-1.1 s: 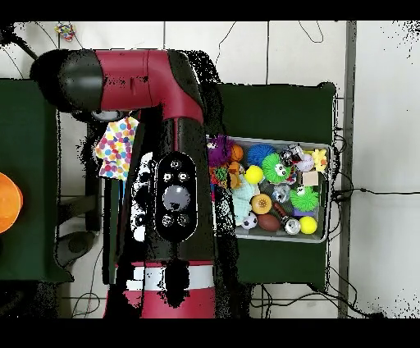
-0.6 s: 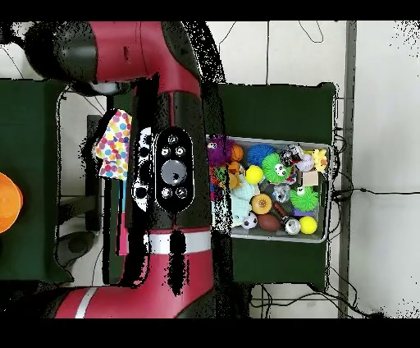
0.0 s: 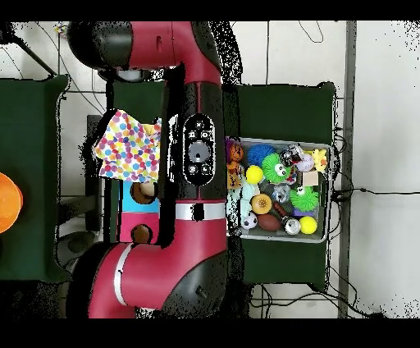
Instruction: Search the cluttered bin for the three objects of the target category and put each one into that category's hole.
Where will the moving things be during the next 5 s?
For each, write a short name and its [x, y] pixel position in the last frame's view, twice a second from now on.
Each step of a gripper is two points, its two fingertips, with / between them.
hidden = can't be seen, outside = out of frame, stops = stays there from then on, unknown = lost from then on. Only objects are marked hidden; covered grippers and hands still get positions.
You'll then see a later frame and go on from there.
gripper: [150, 60]/[150, 60] [140, 68]/[140, 68] [122, 65]/[122, 65] [109, 46]/[109, 46] [89, 20]/[89, 20] [84, 8]/[84, 8] [93, 8]/[93, 8] [128, 14]/[128, 14] [162, 14]/[162, 14] [184, 13]/[184, 13] [204, 20]/[204, 20]

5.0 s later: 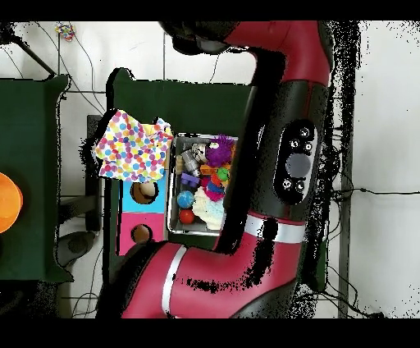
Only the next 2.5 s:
gripper: [205, 20]/[205, 20] [213, 29]/[213, 29] [205, 30]/[205, 30] [189, 20]/[189, 20] [193, 26]/[193, 26] [206, 38]/[206, 38]

